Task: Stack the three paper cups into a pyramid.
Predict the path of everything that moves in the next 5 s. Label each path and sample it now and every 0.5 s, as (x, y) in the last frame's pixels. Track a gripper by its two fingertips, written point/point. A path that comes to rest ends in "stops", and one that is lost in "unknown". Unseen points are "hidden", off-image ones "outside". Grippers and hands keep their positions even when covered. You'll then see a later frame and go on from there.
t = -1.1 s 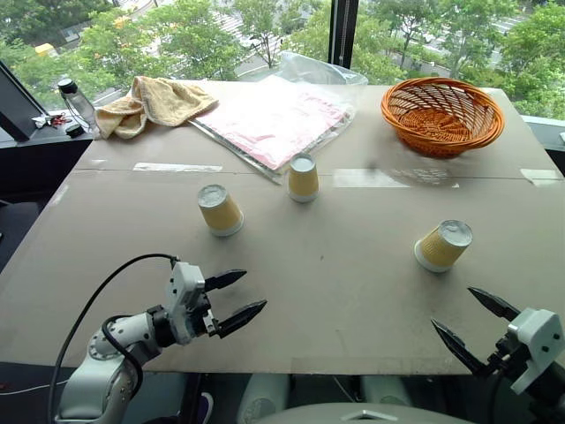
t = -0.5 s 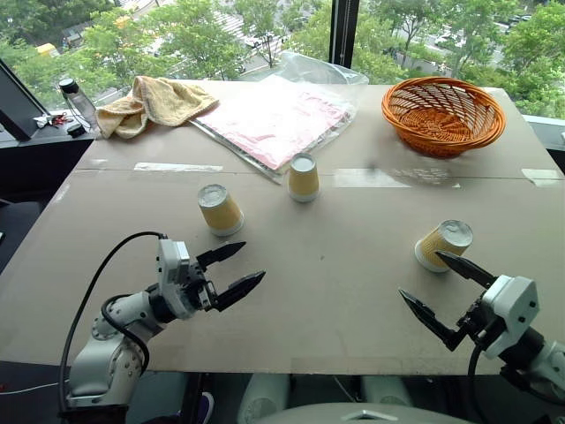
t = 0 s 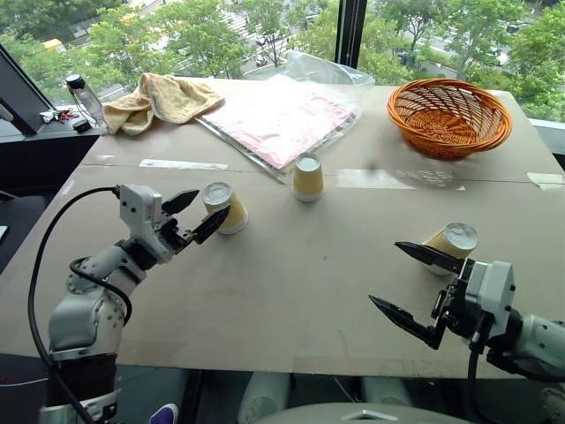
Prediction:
yellow paper cup: (224, 208) (237, 213) (292, 232) (309, 238) stops
yellow paper cup: (448, 248) (445, 247) (446, 247) (444, 246) (447, 245) (436, 241) (372, 247) (344, 251) stops
yellow paper cup: (307, 178) (304, 178) (306, 178) (304, 178) (304, 178) (303, 177) (303, 177) (304, 177) (308, 170) (315, 159) (322, 147)
left gripper: (200, 190)/(231, 205) (227, 197)/(245, 207) (284, 212)/(298, 232) (305, 215)/(318, 246) (288, 224)/(300, 259) (272, 234)/(280, 275) (257, 250)/(255, 296) (247, 250)/(246, 295) (260, 218)/(263, 257) (283, 175)/(292, 204) (307, 131)/(320, 152)
right gripper: (394, 243)/(368, 295) (399, 249)/(370, 298) (415, 262)/(383, 308) (434, 276)/(398, 318) (452, 248)/(421, 274) (452, 222)/(426, 237) (384, 223)/(363, 249) (353, 225)/(334, 262) (373, 225)/(348, 268) (408, 229)/(375, 275) (443, 232)/(403, 282)

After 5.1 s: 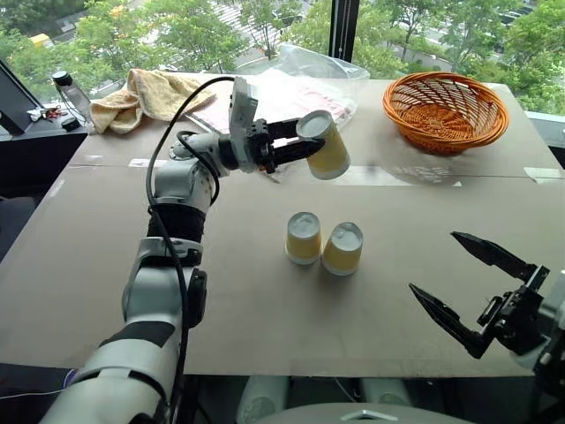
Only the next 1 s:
yellow paper cup: (323, 145) (330, 201) (329, 212)
left gripper: (312, 122)/(326, 141) (323, 174)/(332, 204) (295, 162)/(304, 195)
right gripper: (450, 233)/(409, 284) (445, 243)/(407, 295) (443, 241)/(405, 292)

